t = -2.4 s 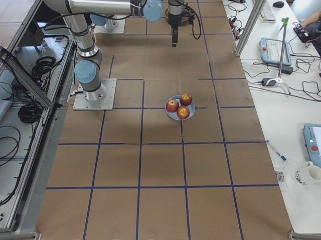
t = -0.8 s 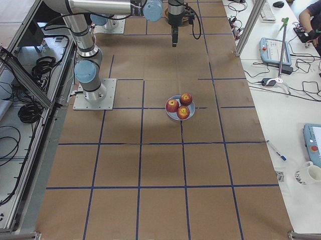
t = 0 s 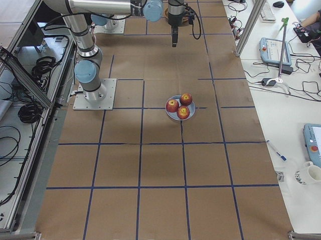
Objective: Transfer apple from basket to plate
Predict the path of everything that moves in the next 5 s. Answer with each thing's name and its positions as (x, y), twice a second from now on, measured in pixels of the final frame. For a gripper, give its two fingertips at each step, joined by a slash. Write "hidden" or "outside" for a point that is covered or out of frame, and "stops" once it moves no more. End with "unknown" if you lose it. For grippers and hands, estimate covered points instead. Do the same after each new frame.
red-yellow apple: hidden hidden hidden hidden hidden hidden hidden hidden (179, 38) (179, 42) (178, 47)
robot's left gripper: outside outside outside/(177, 1) (184, 5)/(183, 11) (184, 10)/(182, 16) (182, 14)/(180, 20) (181, 13)/(181, 16) (185, 17)/(185, 21) (182, 36)/(183, 40) (183, 48)/(184, 52) (182, 50)/(182, 56)

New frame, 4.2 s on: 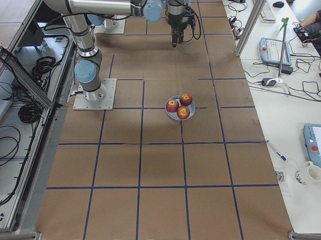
red-yellow apple: (179, 38) (179, 44) (178, 49) (178, 52) stops
robot's left gripper: (182, 41)/(183, 46) (183, 49)/(183, 54) (182, 48)/(183, 55) (185, 33)/(186, 41) outside/(177, 1) outside stops
robot's right gripper: (174, 37)/(174, 47) (174, 37)/(174, 47) (174, 37)/(174, 47) (174, 37)/(174, 47) (174, 37)/(174, 47) (174, 37)/(174, 47) (176, 31)/(177, 41) (179, 26)/(179, 35) (178, 33)/(178, 41) (179, 43)/(179, 50) (179, 47)/(179, 55)

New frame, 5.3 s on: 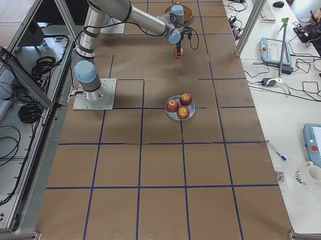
red-yellow apple: (178, 52) (181, 49) (185, 46) (186, 55) (185, 75) (183, 91) (183, 95) (182, 99) stops
robot's right gripper: (179, 49)/(179, 56) (181, 48)/(181, 52) (184, 41)/(184, 46) (191, 53)/(192, 59) (190, 76)/(192, 83) (183, 90)/(184, 97) (182, 95)/(184, 102) (182, 96)/(183, 104) (184, 92)/(186, 103) (186, 70)/(190, 81) (176, 45)/(179, 55)

